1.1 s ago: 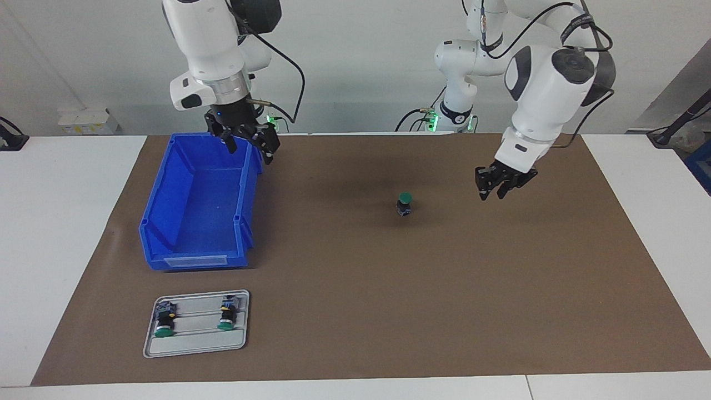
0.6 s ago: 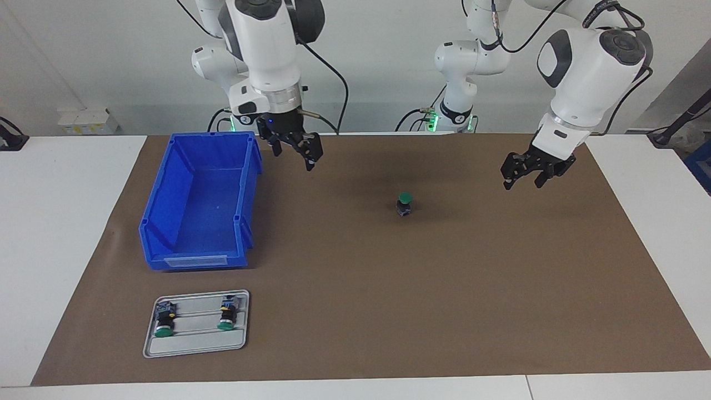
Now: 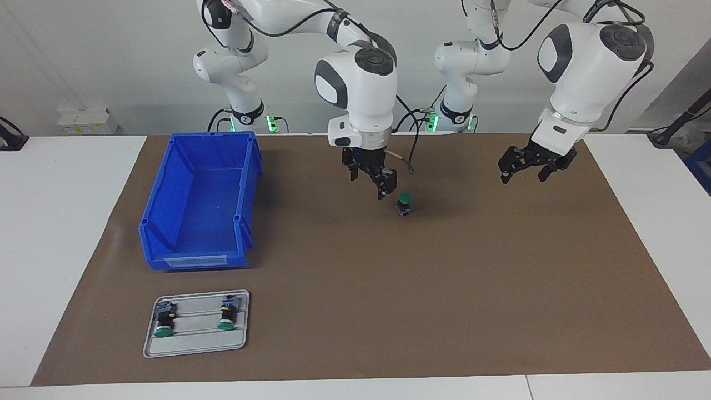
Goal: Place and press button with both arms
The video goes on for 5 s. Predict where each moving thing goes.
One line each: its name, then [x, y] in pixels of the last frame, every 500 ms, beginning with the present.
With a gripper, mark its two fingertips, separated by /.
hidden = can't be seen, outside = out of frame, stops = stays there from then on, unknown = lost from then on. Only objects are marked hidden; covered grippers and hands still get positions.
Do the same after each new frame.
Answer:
green push button: [404, 204] [404, 204] [404, 204] [404, 204] [404, 204] [404, 204] [404, 204] [404, 204] [391, 199] [345, 194] [286, 199]
robot's right gripper: [368, 184]/[393, 201] [391, 193]/[414, 210] [393, 194]/[414, 210] [394, 197]/[413, 213] [396, 195]/[412, 209] [399, 195]/[412, 207] [400, 199]/[410, 208] [400, 199]/[409, 208] [392, 193]/[402, 201] [340, 181]/[352, 189] [268, 179]/[284, 183]

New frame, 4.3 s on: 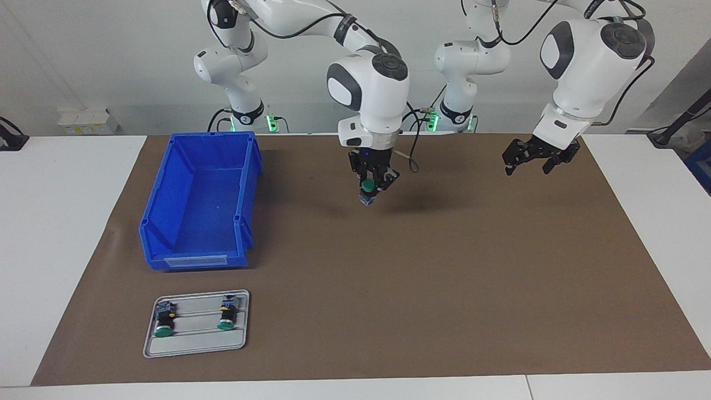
green push button: [368, 192] [308, 197] [249, 202] [194, 208] [198, 222] [202, 236] stops
robot's right gripper: [361, 186]/[373, 193] [297, 180]/[312, 186] [226, 182]/[243, 185] [184, 205]/[201, 203] [189, 233]/[205, 230] [198, 242]/[212, 239] [195, 241]/[214, 238] [179, 226]/[212, 225] [167, 187]/[202, 189] [169, 162]/[208, 165] [163, 152]/[202, 156]

